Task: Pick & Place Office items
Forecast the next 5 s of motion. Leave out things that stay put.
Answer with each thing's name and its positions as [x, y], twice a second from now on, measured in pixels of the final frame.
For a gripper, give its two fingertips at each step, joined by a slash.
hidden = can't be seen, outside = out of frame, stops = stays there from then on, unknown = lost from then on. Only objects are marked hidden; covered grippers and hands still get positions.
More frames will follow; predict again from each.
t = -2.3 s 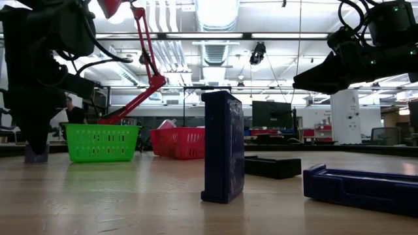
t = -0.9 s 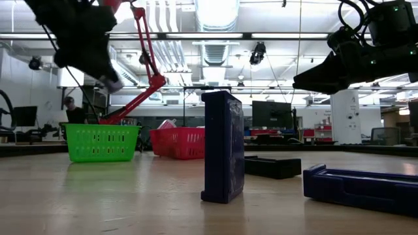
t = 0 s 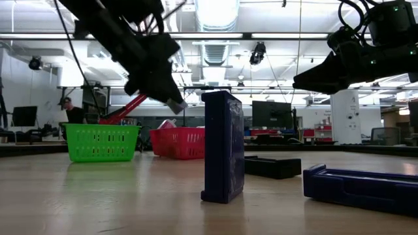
small clear plastic box: [174, 102] [175, 127] stops
robot's left gripper: [176, 105]/[182, 102] [175, 124]/[181, 122] [174, 124]/[181, 122] [174, 121]/[183, 118] [173, 105]/[182, 101] [177, 99]/[186, 94] [187, 89]/[193, 80] [205, 71]/[209, 57] [208, 85]/[218, 64] [180, 40]/outside [142, 15]/outside

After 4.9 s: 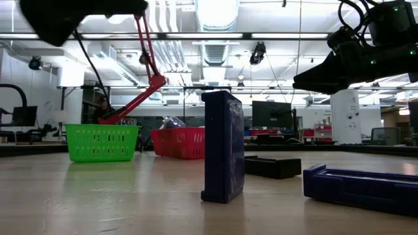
dark blue rectangular case: [223, 147] [223, 147] [223, 147] [223, 147] [223, 147] [225, 146] [230, 145] [235, 144] [231, 138] [187, 108] [143, 78]
robot's left gripper: [147, 9]/outside [144, 26]/outside [168, 59]/outside [191, 114]/[235, 80] [207, 121]/[253, 88] [220, 116]/[266, 79] [223, 119]/[250, 99] [229, 114]/[244, 102] [227, 95]/[241, 82] [192, 69]/[202, 60] [141, 59]/[149, 53]

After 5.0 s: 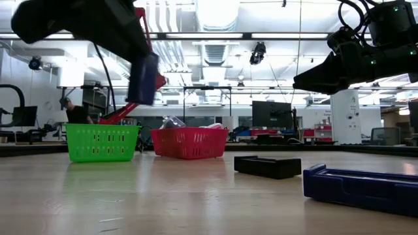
dark blue rectangular case: [143, 78] [128, 101] [114, 123] [106, 139] [105, 141] stops
robot's left gripper: [141, 59]/[149, 53] [113, 74]/[119, 71] [110, 107]/[115, 104] [103, 126]/[108, 123] [101, 127]/[107, 124] [98, 130]/[111, 121] [109, 104]/[122, 96] [143, 58]/[152, 47] [188, 63]/[167, 72] [236, 87]/[213, 86] [260, 72]/[240, 73]

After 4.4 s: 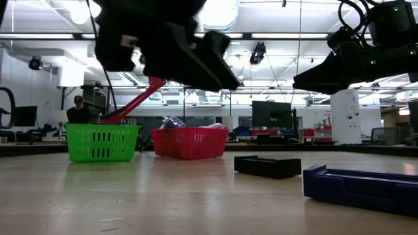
black rectangular case: [268, 167] [268, 167] [268, 167] [267, 167] [266, 165] [264, 167] [264, 168] [265, 165] [266, 162] [260, 158] [253, 157]
robot's left gripper: [236, 86]/[217, 88] [257, 75]/[236, 74] [258, 113]/[240, 119] [275, 145]/[256, 154] [269, 150]/[249, 157] [269, 150]/[248, 156] [273, 145]/[253, 150] [266, 152]/[244, 157] [258, 160]/[238, 165] [257, 162]/[238, 168] [256, 162]/[243, 166]

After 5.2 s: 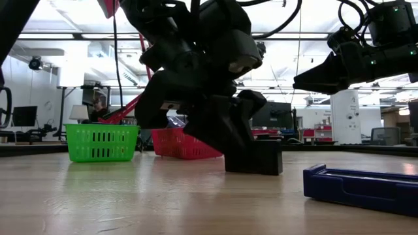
dark blue rectangular case: [104, 143] [104, 143] [104, 143] [104, 143] [104, 143] [104, 143] [104, 143] [104, 143] [105, 145] [107, 149] [109, 152]
black rectangular case: [253, 157] [259, 148] [225, 86] [169, 77] [120, 93] [96, 110] [96, 119] [101, 131] [101, 137] [100, 142] [100, 148]
robot's left gripper: [255, 161]/[247, 164] [259, 151]/[254, 153] [228, 80]/[227, 79] [169, 81]/[169, 80] [120, 95]/[122, 94] [94, 117]/[96, 115] [101, 120]/[103, 119] [104, 135]/[107, 135] [102, 148]/[104, 148] [102, 146]/[106, 146] [103, 135]/[107, 135]

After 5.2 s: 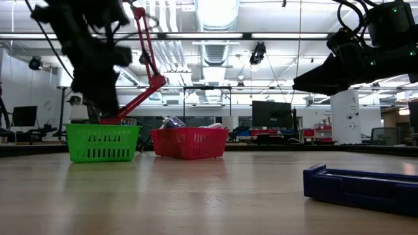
robot's left gripper: [114, 115]/[118, 114] [151, 78]/[154, 72] [214, 63]/[209, 59] [298, 69]/[291, 60] [341, 24]/[336, 5] [340, 93]/[333, 88] [331, 126]/[324, 128] [333, 129]/[328, 131] [335, 128]/[327, 130] [318, 150]/[305, 160] [335, 143]/[327, 153]

